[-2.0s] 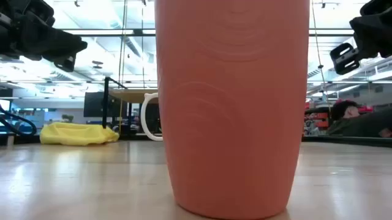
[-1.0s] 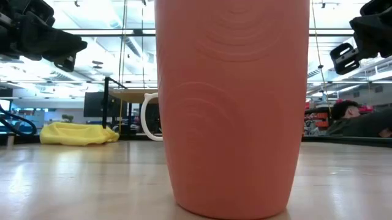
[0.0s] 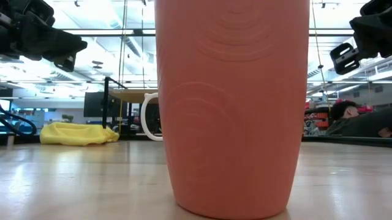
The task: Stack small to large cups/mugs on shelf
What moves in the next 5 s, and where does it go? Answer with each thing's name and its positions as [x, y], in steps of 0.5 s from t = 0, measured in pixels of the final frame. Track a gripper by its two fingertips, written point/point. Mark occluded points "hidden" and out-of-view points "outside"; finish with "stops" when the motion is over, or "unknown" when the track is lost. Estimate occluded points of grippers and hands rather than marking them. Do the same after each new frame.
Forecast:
robot's left gripper: [86, 45]/[81, 41] [86, 45]/[81, 41] [87, 27]/[82, 22] [87, 9]/[83, 4] outside outside [98, 31]/[90, 22] [103, 70]/[96, 62] [109, 88]/[101, 79] [113, 91]/[103, 80] [124, 108]/[113, 97]
robot's right gripper: [354, 25]/[351, 27] [354, 24]/[351, 25] [354, 9]/[351, 10] outside/[351, 1] outside outside [328, 12]/[320, 20] [326, 58]/[321, 64] [303, 95]/[301, 99] [286, 101]/[285, 106] [258, 109]/[257, 113]

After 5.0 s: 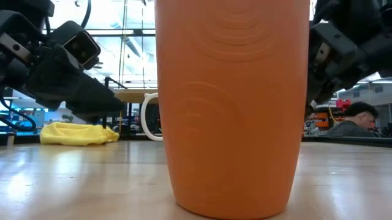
robot's left gripper: [124, 108]/[113, 97] [136, 113]/[128, 105] [144, 134]/[137, 129] [146, 127]/[140, 122] [153, 114]/[146, 107] [154, 116]/[147, 110] [158, 112]/[151, 105] [157, 112]/[151, 106] [158, 111]/[151, 105] [158, 111]/[152, 105] [166, 108]/[161, 102]
robot's right gripper: [258, 109]/[257, 113] [256, 108]/[255, 111] [255, 115]/[254, 118] [235, 120]/[234, 123] [230, 116]/[229, 120] [225, 117]/[225, 120] [224, 117]/[223, 120] [231, 114]/[230, 118] [219, 100]/[218, 104] [215, 105]/[214, 108] [216, 105]/[215, 108]

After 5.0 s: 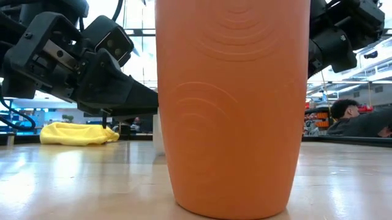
white mug: [179, 120] [179, 120] [179, 120] [180, 116] [181, 107] [183, 101] [180, 64] [161, 36] [155, 41] [154, 53] [155, 60]
robot's left gripper: [166, 108]/[161, 102] [167, 106]/[163, 101] [166, 105]/[164, 102] [166, 104]/[164, 103] [170, 91]/[169, 90] [172, 83]/[172, 83] [170, 42]/[170, 42] [154, 11]/[154, 11] [152, 26]/[152, 26] [157, 31]/[157, 31] [165, 47]/[165, 46]
robot's right gripper: [216, 105]/[215, 108] [216, 105]/[215, 108] [216, 105]/[215, 108] [216, 105]/[215, 108] [221, 105]/[220, 109] [242, 76]/[240, 81] [250, 70]/[248, 75] stops

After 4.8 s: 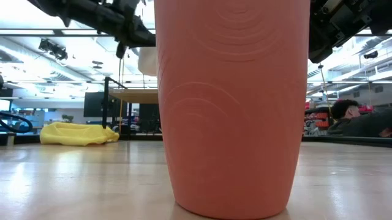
white mug: [155, 58] [155, 64] [154, 69] [154, 75] stops
robot's left gripper: [160, 44]/[160, 44] [168, 58]/[168, 57] [167, 62]/[167, 62] [160, 67]/[160, 67] [160, 68]/[161, 66] [161, 69]/[162, 65] [158, 72]/[160, 68] [149, 67]/[151, 62] [145, 72]/[146, 68] [132, 68]/[133, 63] [112, 69]/[112, 64]
robot's right gripper: [251, 69]/[248, 74] [251, 69]/[249, 74] [252, 69]/[250, 73] [252, 68]/[249, 73] [252, 68]/[249, 73] [252, 68]/[249, 73] [252, 69]/[250, 73] [252, 69]/[250, 73] [252, 69]/[250, 74] [257, 78]/[254, 82] [258, 79]/[255, 84]

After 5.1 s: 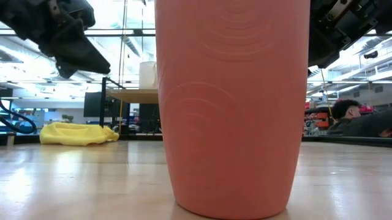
robot's left gripper: [109, 71]/[108, 67] [102, 101]/[103, 98] [103, 107]/[103, 105] [103, 107]/[104, 105] [102, 105]/[103, 103] [98, 101]/[98, 98] [98, 101]/[98, 98] [98, 101]/[98, 98] [98, 100]/[98, 98] [99, 99]/[99, 97] [65, 87]/[59, 82]
robot's right gripper: [258, 80]/[255, 84] [247, 61]/[245, 65] [259, 51]/[260, 56] [282, 58]/[283, 64] [335, 38]/[335, 48] outside/[352, 11] outside outside outside outside/[260, 10] [349, 26]/[336, 45]

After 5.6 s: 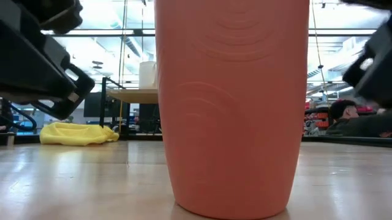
salmon-orange plastic cup: [232, 93] [232, 93] [231, 93] [227, 93] [204, 92] [210, 94] [218, 104] [218, 109] stops
robot's left gripper: [64, 90]/[52, 81] [98, 114]/[87, 108] [88, 70]/[74, 59] [122, 91]/[113, 83] [133, 42]/[122, 30] [166, 81]/[161, 75] [197, 102]/[196, 100] [207, 115]/[207, 113] [208, 125]/[207, 123] [194, 150]/[193, 149] [174, 154]/[173, 154]
robot's right gripper: [364, 99]/[362, 100] [366, 134]/[365, 135] [347, 90]/[347, 90] [320, 128]/[320, 128] [273, 113]/[273, 113] [250, 116]/[250, 116] [228, 143]/[228, 143] [219, 160]/[219, 160] [220, 165]/[220, 165] [276, 95]/[275, 95] [291, 38]/[290, 40]

